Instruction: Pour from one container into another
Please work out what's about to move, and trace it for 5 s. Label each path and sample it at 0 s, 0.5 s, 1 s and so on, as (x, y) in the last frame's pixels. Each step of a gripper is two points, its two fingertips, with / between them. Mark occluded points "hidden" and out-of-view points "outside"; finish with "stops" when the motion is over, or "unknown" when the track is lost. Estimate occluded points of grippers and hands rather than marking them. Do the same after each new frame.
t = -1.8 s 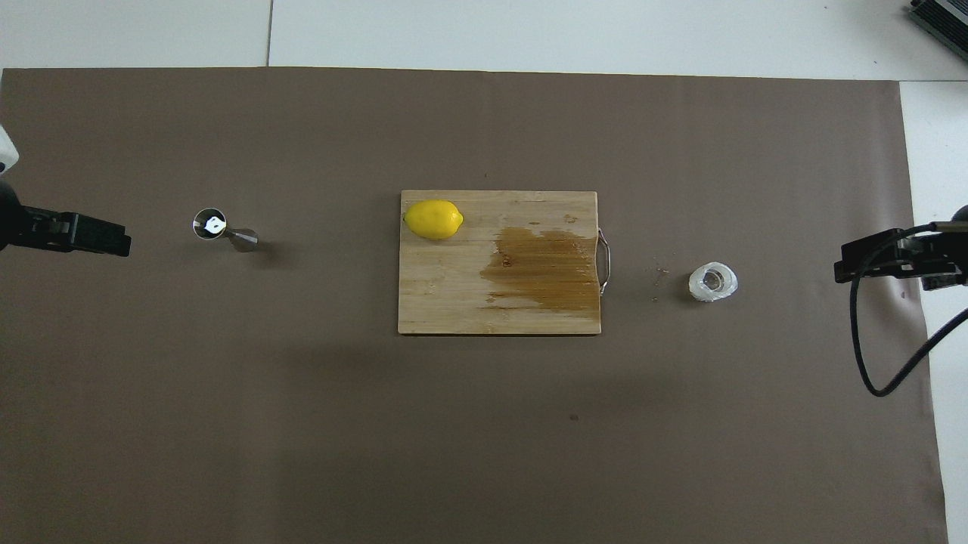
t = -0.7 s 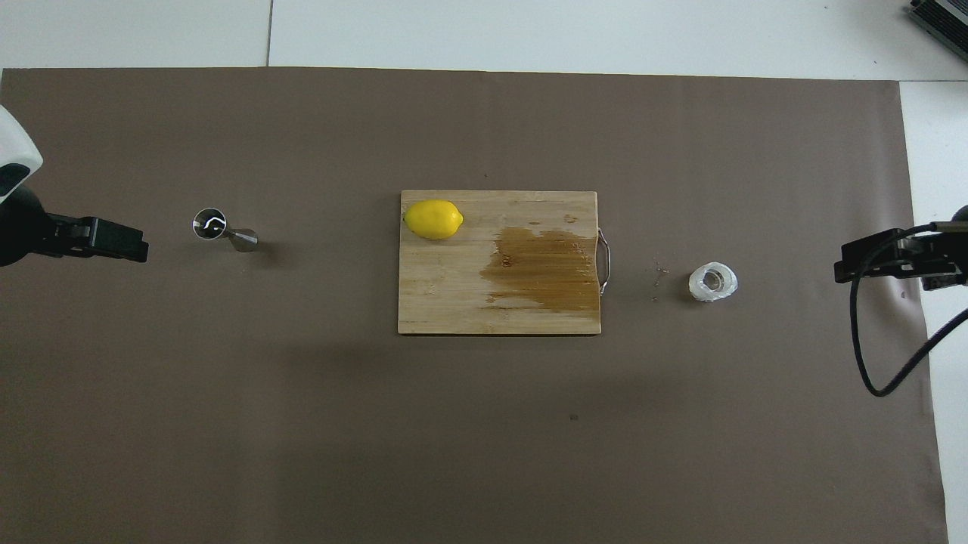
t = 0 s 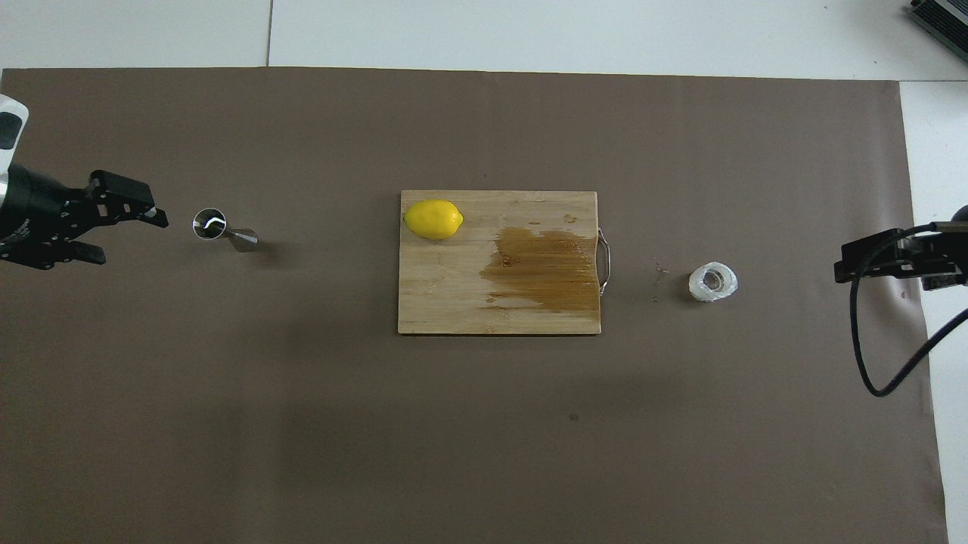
robot's left gripper: (175, 208)/(141, 263) (168, 194)/(182, 258) (169, 211)/(204, 261) (190, 220)/(223, 263) (194, 212)/(227, 254) (194, 204)/(228, 247) (196, 201)/(230, 244) (201, 201)/(231, 239) (203, 202)/(231, 237) (202, 202)/(230, 237) (210, 207)/(228, 230)

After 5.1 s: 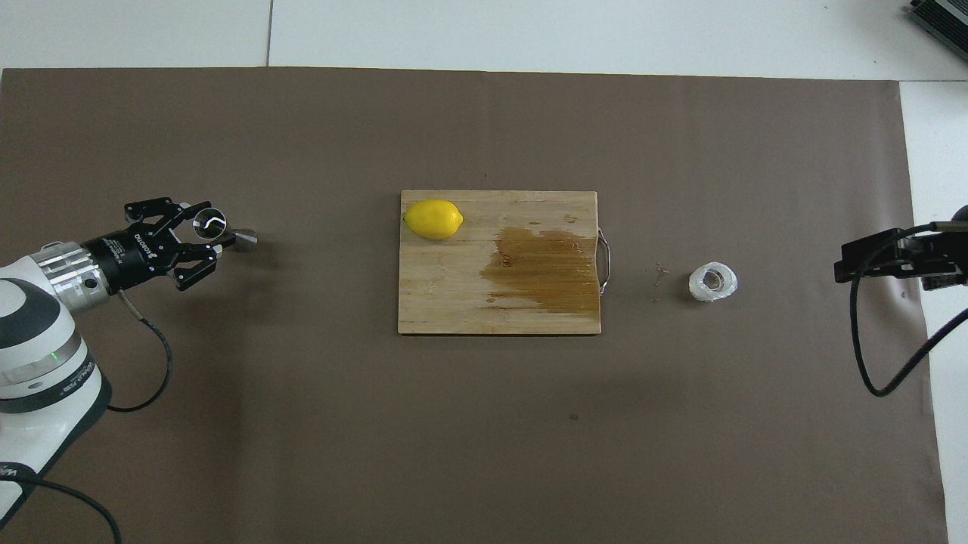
steel jigger: (222, 230) (222, 230) (230, 218) (310, 208) (414, 217) (487, 235) (540, 251) (547, 246) (549, 249) stops
robot's left gripper: (210, 207)/(228, 230) (210, 207)/(229, 230) (227, 189)/(245, 214) (306, 178)/(323, 206) (430, 193)/(450, 220) (528, 227)/(548, 253) (542, 221)/(563, 245) (543, 225)/(564, 249) (545, 229)/(567, 254) (535, 211)/(575, 256) (523, 162)/(565, 216)

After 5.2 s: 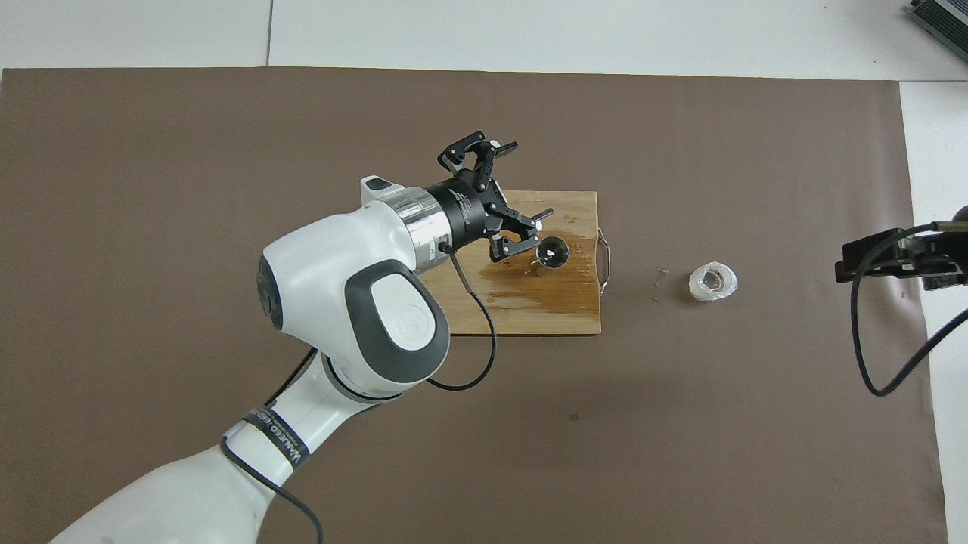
small clear glass cup: (712, 281) (712, 281) (712, 281) (712, 281) (712, 281) (712, 281) (712, 281) (712, 281) (713, 281) (707, 272) (677, 250)
robot's left gripper: (510, 143)/(542, 204) (457, 153)/(455, 219) (416, 180)/(383, 232) (341, 195)/(283, 220) (245, 185)/(177, 202) (191, 214)/(115, 221) (151, 229)/(71, 231) (120, 232)/(34, 232) (115, 251)/(27, 249) stops
robot's right gripper: (926, 280)/(843, 273) (939, 283)/(857, 284) (963, 265)/(904, 306) (887, 251)/(863, 310) (786, 245)/(785, 301) (736, 261)/(733, 313) (720, 261)/(717, 311) (704, 252)/(699, 302) (696, 261)/(692, 296) (692, 262)/(689, 287) (647, 235)/(641, 261)

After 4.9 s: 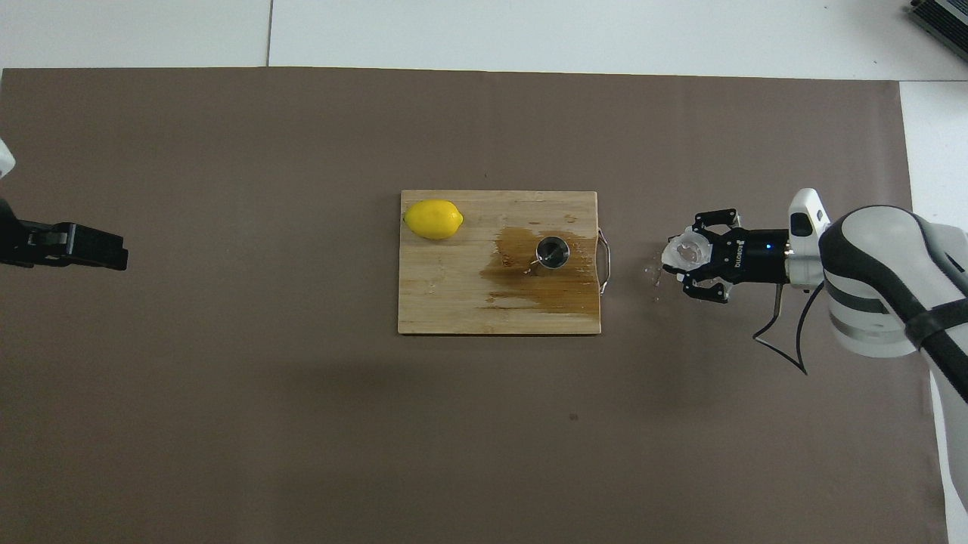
small clear glass cup: (687, 252) (651, 242) (610, 240) (597, 246) (580, 254) stops
robot's right gripper: (663, 240)/(658, 265) (614, 235)/(607, 260) (597, 237)/(589, 259) (584, 249)/(577, 272) (587, 250)/(579, 273) (589, 242)/(582, 265) stops

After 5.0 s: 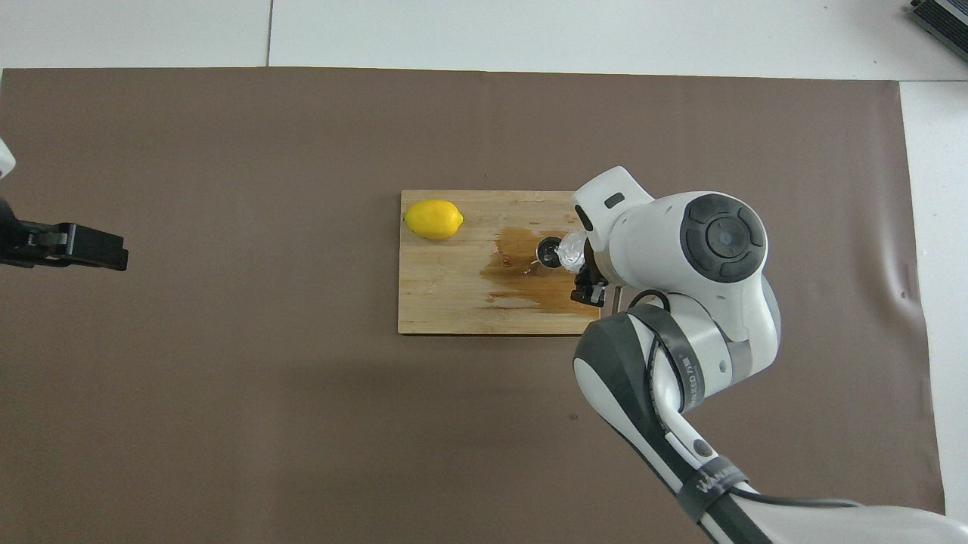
small clear glass cup: (573, 252) (577, 248) (584, 241) (604, 223) (668, 218) (711, 246) (708, 275) (698, 278) stops
robot's right gripper: (583, 243)/(578, 263) (584, 234)/(580, 254) (578, 225)/(574, 244) (611, 206)/(608, 225) (668, 216)/(666, 235) (679, 251)/(678, 268) (679, 266)/(677, 283) (666, 270)/(665, 286) (673, 263)/(670, 291) (683, 251)/(677, 302) (707, 246)/(704, 301)

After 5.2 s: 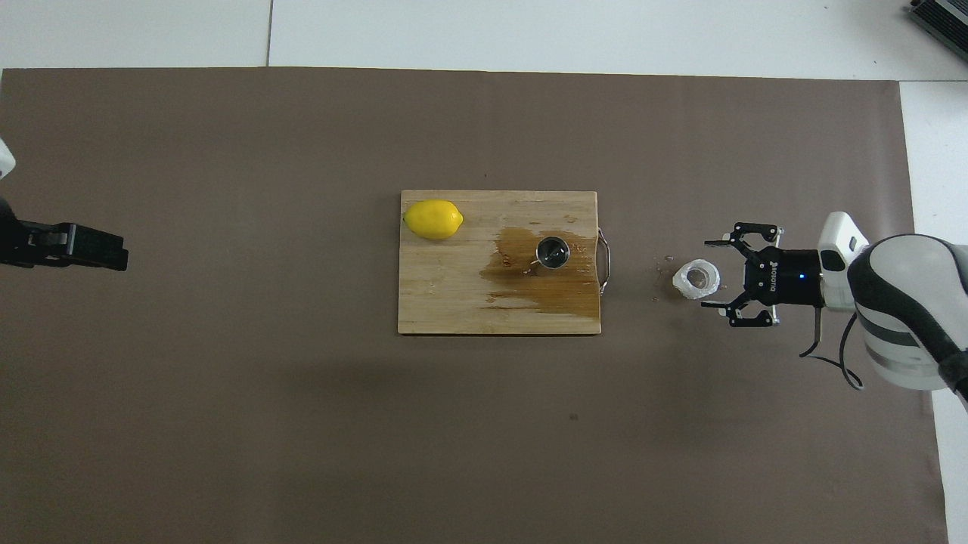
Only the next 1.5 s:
robot's right gripper: (715, 249)/(713, 306) (768, 264)/(758, 320) (829, 270)/(792, 317) (806, 297)/(744, 311)

